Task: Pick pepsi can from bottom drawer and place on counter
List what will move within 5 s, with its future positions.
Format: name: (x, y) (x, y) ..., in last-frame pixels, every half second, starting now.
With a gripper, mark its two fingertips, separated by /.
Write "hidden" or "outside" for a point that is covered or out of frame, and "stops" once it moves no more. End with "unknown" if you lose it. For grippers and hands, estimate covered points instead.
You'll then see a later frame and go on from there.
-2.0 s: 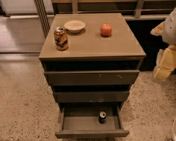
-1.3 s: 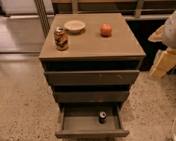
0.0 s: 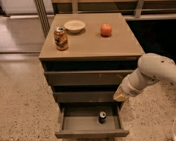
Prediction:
robot gripper: (114, 96)/(114, 99) (116, 99)/(116, 102) (119, 105)/(120, 107) (121, 110)/(122, 113) (120, 112)/(121, 115) (119, 113)/(120, 116) (117, 113)/(117, 115) (114, 112)/(114, 115) (115, 111)/(115, 113) (114, 113)/(115, 115) (113, 115)/(114, 117)

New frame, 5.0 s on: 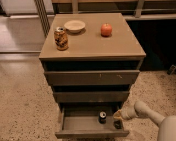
blue pepsi can: (102, 118) (102, 118) (102, 118) (102, 118) (102, 118) (102, 118) (103, 118) (104, 116) (107, 112) (109, 108) (109, 108)
robot gripper: (113, 115)/(114, 117) (112, 113)/(113, 121) (110, 109)/(110, 124) (107, 108)/(107, 124) (103, 109)/(103, 123) (102, 111)/(101, 122) (102, 112)/(101, 121) (103, 110)/(103, 120) (106, 106)/(105, 116) (108, 102)/(107, 113) (109, 101)/(107, 113)

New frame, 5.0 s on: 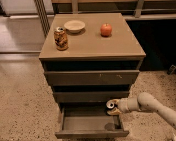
blue pepsi can: (109, 108) (112, 103) (113, 94) (113, 84) (114, 75) (116, 65) (118, 56) (118, 49) (118, 42) (117, 37) (116, 36)
robot gripper: (109, 101)/(107, 113) (110, 96)/(109, 108) (112, 86)/(109, 99) (111, 75)/(108, 90) (112, 65)/(109, 81) (115, 54)/(111, 71) (118, 44)/(113, 62) (118, 38)/(113, 54) (117, 33)/(113, 46) (116, 29)/(112, 40) (116, 28)/(111, 39)

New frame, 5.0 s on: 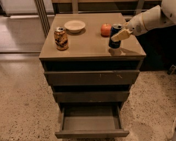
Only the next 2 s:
robot gripper: (116, 28)/(111, 39) (116, 31)/(111, 41) (116, 32)/(111, 42) stops

